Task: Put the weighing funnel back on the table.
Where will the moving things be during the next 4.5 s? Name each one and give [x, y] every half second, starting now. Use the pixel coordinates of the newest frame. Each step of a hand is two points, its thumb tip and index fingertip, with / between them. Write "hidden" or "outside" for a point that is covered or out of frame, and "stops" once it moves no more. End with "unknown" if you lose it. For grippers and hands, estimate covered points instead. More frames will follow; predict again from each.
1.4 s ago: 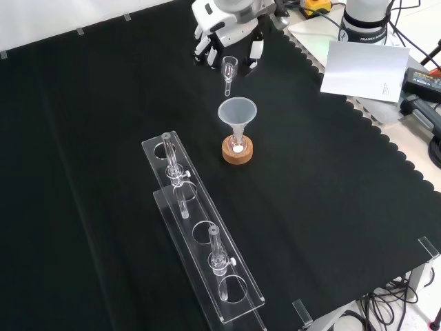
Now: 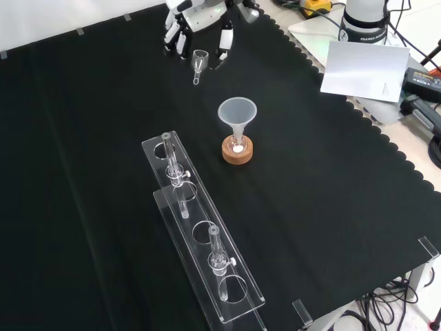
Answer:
glass weighing funnel: [199, 65] [175, 90] [168, 112] [171, 127] [173, 135] [174, 137] [175, 139] [176, 141] stops
white robot hand: [214, 68]/[186, 60] [190, 93]/[161, 88] [183, 112]/[156, 111] [185, 128]/[158, 127] [187, 135]/[160, 135] [188, 138]/[161, 137] [189, 140]/[163, 139] [189, 142]/[164, 140] [197, 142]/[154, 146] [202, 130]/[150, 137]

